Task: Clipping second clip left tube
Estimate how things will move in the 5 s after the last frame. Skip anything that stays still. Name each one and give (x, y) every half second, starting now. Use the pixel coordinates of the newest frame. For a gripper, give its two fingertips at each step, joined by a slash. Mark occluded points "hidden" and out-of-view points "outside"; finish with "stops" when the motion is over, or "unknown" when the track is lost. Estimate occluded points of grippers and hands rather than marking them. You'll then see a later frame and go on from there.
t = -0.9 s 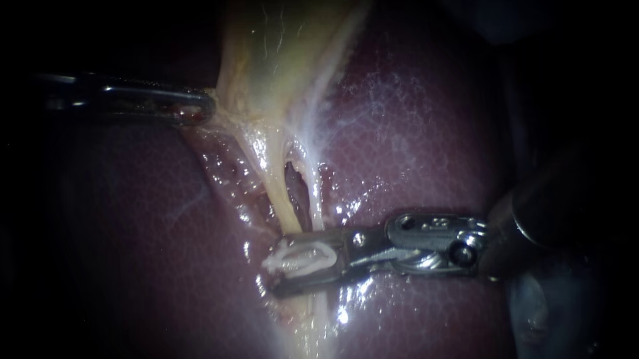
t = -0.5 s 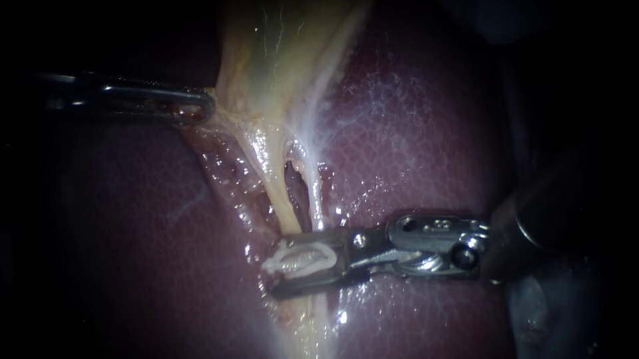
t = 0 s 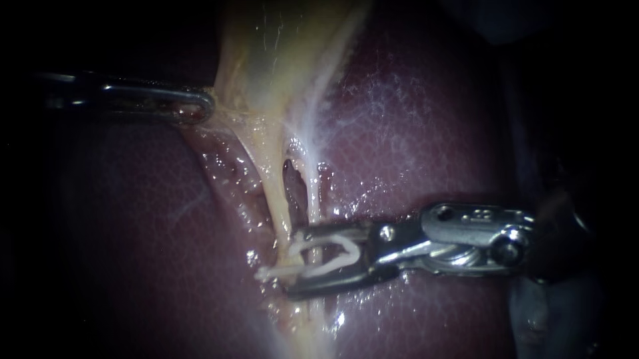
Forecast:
white surgical clip: (326, 255) (334, 246) (322, 241) (311, 241) (317, 241) (335, 240) (344, 237) (327, 243) (315, 244) (294, 253) (274, 262)
right gripper: (296, 235)/(288, 293) (304, 224)/(300, 279) (289, 224)/(290, 270) (277, 226)/(280, 269) (283, 227)/(287, 270) (301, 227)/(306, 270) (310, 225)/(316, 269) (296, 231)/(300, 273) (284, 233)/(289, 273) (260, 242)/(266, 285) (236, 251)/(243, 296)

